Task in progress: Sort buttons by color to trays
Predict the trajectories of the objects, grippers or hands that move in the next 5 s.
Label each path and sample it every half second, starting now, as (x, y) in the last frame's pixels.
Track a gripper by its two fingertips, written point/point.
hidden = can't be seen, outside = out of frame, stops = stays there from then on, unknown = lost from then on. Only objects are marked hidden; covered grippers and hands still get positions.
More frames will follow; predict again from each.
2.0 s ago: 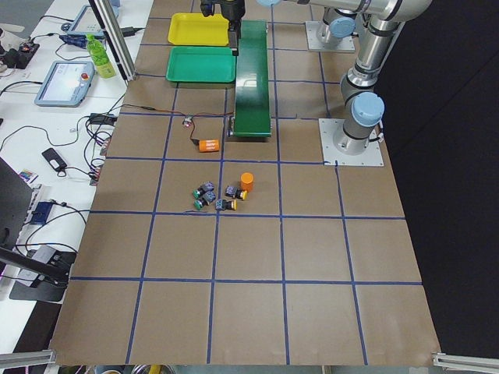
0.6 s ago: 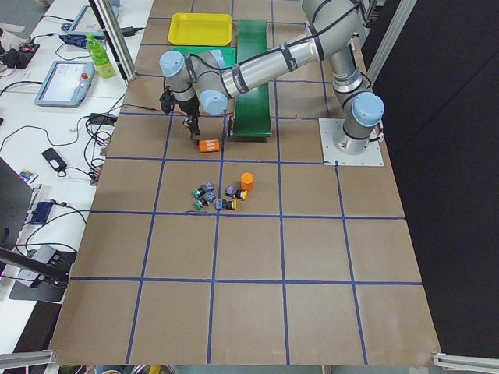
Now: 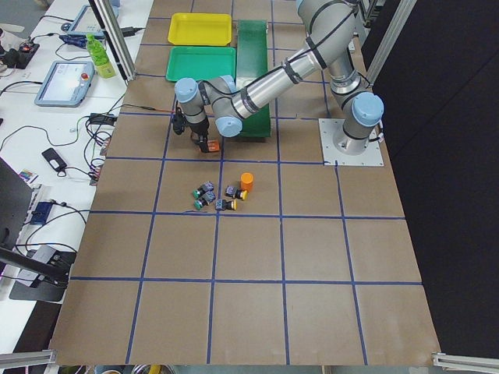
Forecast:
orange cylinder with white print: (209, 146) (208, 140) (207, 133) (223, 117) (237, 108) (244, 108) (249, 107) (249, 104) (249, 102) (249, 99) (249, 97)
robot's left gripper: (208, 152)/(207, 136) (208, 150)/(208, 141) (205, 141)/(206, 133) (216, 117)/(222, 110) (241, 110)/(250, 105) (244, 109)/(256, 105) (237, 107)/(255, 100) (231, 150)/(244, 135) (209, 187)/(218, 167) (197, 199)/(211, 182) (195, 197)/(211, 182)

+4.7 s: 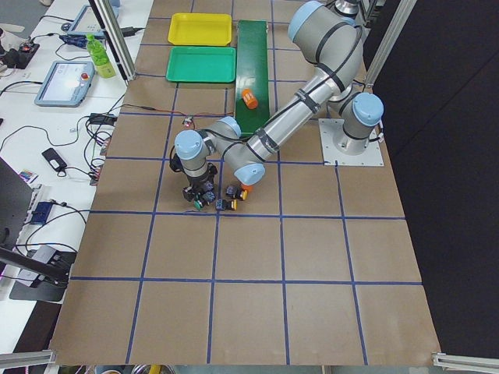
orange cylinder with white print: (249, 98) (249, 96) (249, 93) (249, 91) (249, 88) (249, 85) (249, 82) (249, 79) (249, 76) (249, 74) (249, 72)
green push button: (203, 189) (203, 189) (203, 188) (202, 187) (215, 163) (231, 136) (246, 110) hidden hidden (248, 100) (248, 98)
robot's left gripper: (196, 198)/(211, 183) (195, 196)/(212, 181) (197, 195)/(214, 182) (197, 195)/(212, 184) (200, 167)/(210, 155) (228, 146)/(231, 131) (246, 120)/(246, 106) (246, 116)/(245, 100) (216, 147)/(218, 129) (194, 186)/(206, 168) (193, 202)/(210, 187)

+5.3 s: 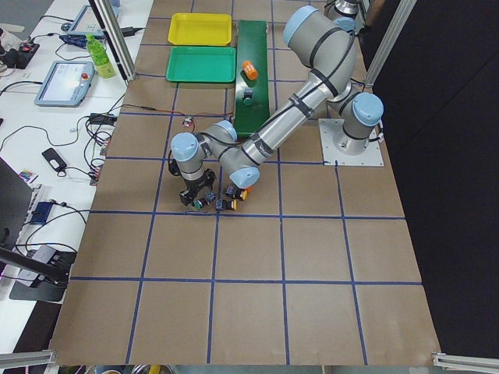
orange cylinder with white print: (249, 70) (249, 68) (249, 65) (249, 63) (249, 60) (249, 59) hidden hidden hidden (249, 48) (249, 47)
green push button: (248, 97) (248, 94) (248, 91) (248, 88) (248, 86) (248, 83) (248, 81) (248, 78) (248, 76) (248, 73) (248, 71)
green push button: (205, 200) (205, 186) (205, 172) (209, 154) (232, 120) (245, 101) (247, 101) (247, 100) (247, 97) (247, 95) (247, 92)
robot's left gripper: (194, 204)/(210, 189) (200, 206)/(216, 191) (202, 201)/(214, 188) (209, 160)/(216, 145) (238, 118)/(239, 104) (249, 108)/(249, 95) (241, 108)/(241, 92) (230, 143)/(231, 124) (239, 188)/(242, 166) (246, 193)/(248, 172) (247, 192)/(249, 173)

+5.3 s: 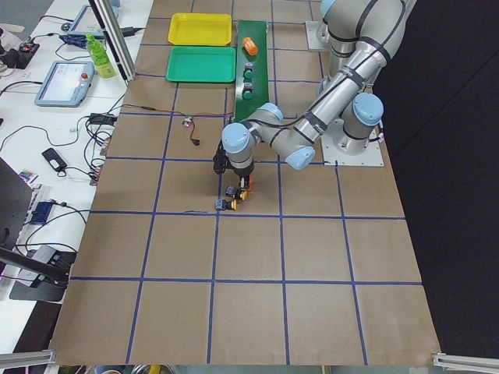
orange cylinder with white print: (249, 46) hidden hidden hidden hidden hidden (249, 34) (249, 32) (249, 31) stops
green push button: (248, 70) hidden hidden hidden hidden hidden (249, 57) (249, 55) (249, 53) stops
green push button: (247, 91) hidden hidden hidden hidden hidden (248, 76) (248, 74) (248, 72) (248, 69) (248, 67)
plain orange cylinder: (246, 180) (246, 156) (247, 133) (248, 109) (248, 103) (248, 100) (249, 97) (248, 95) (248, 93) (248, 90) (248, 87)
yellow push button: (226, 205) (226, 205) (226, 205) (226, 205) (226, 205) (226, 205) (226, 205) (226, 205) (226, 201) (227, 189) (229, 175)
robot's left gripper: (247, 186)/(249, 175) (247, 155)/(248, 145) (245, 114)/(245, 105) (248, 109)/(248, 99) (246, 107)/(246, 91) (230, 126)/(229, 108) (220, 180)/(222, 159) (218, 208)/(221, 187) (220, 217)/(222, 196) (221, 213)/(222, 202) (223, 182)/(225, 173)
robot's right gripper: outside outside outside outside outside outside outside outside (239, 0)/outside (239, 15)/(256, 13) (239, 30)/(255, 26)

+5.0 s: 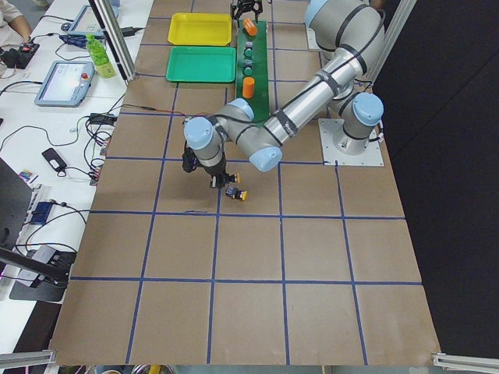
orange cylinder with white print: (249, 27) (249, 25) (249, 23) (249, 21) (249, 20) (248, 18) (249, 16) (249, 14) hidden hidden hidden
green push button: (249, 49) hidden hidden hidden hidden (224, 36) (217, 44) (210, 52) hidden hidden hidden
green push button: (248, 67) hidden hidden hidden hidden (248, 57) (248, 55) (248, 53) hidden hidden hidden
plain orange cylinder: (248, 87) (248, 85) (248, 83) (249, 80) hidden hidden hidden (249, 70) hidden hidden hidden
yellow push button: (228, 178) (240, 128) (247, 117) (253, 113) (254, 111) (254, 108) (255, 106) (255, 104) (255, 101) (255, 98) (255, 96)
yellow push button: (236, 193) (236, 193) (236, 193) (236, 193) (236, 193) (236, 193) (236, 194) (236, 195) (236, 172) (237, 135) (240, 119)
robot's left gripper: (223, 186)/(224, 177) (234, 134)/(235, 126) (248, 115)/(248, 108) (247, 118)/(248, 109) (233, 120)/(235, 104) (229, 163)/(234, 144) (228, 195)/(236, 176) (225, 202)/(234, 185) (230, 188)/(233, 180) (230, 143)/(231, 136) (239, 116)/(239, 109)
robot's right gripper: (239, 29)/(256, 25) (236, 41)/(253, 38) (237, 45)/(253, 41) (241, 46)/(253, 43) (238, 41)/(245, 40) (218, 39)/(225, 38) (210, 46)/(219, 45) (208, 39)/(224, 38) (225, 30)/(241, 28) (239, 39)/(255, 36) (240, 43)/(256, 39)

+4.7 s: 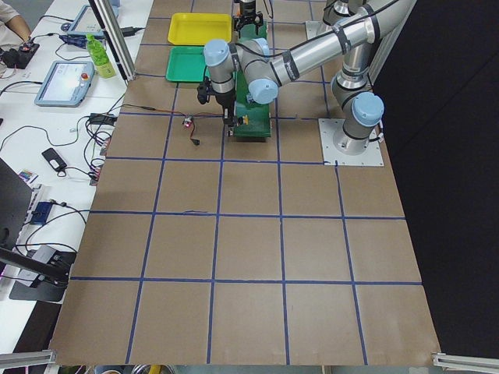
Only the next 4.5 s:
plain orange cylinder: hidden hidden hidden (249, 59) (249, 56) (249, 54) (249, 52) (249, 50) (249, 47) (249, 45)
yellow push button: (255, 97) (255, 95) (255, 92) (255, 89) (255, 86) (255, 84) (255, 81) (255, 79) (255, 76) (255, 74)
yellow push button: (238, 121) (242, 117) (246, 114) (249, 110) (249, 107) (249, 104) (249, 101) (249, 98) (249, 96) (249, 94)
robot's left gripper: (231, 127)/(232, 120) (243, 116)/(243, 110) (239, 116)/(239, 103) (228, 85)/(229, 68) (230, 62)/(232, 45) (240, 60)/(242, 45) stops
robot's right gripper: (240, 40)/(256, 37) (241, 45)/(257, 41) (244, 47)/(252, 44) (231, 39)/(239, 38) (214, 43)/(222, 42) (210, 49)/(219, 47) (206, 41)/(222, 39) (215, 22)/(231, 20) (232, 4)/outside outside

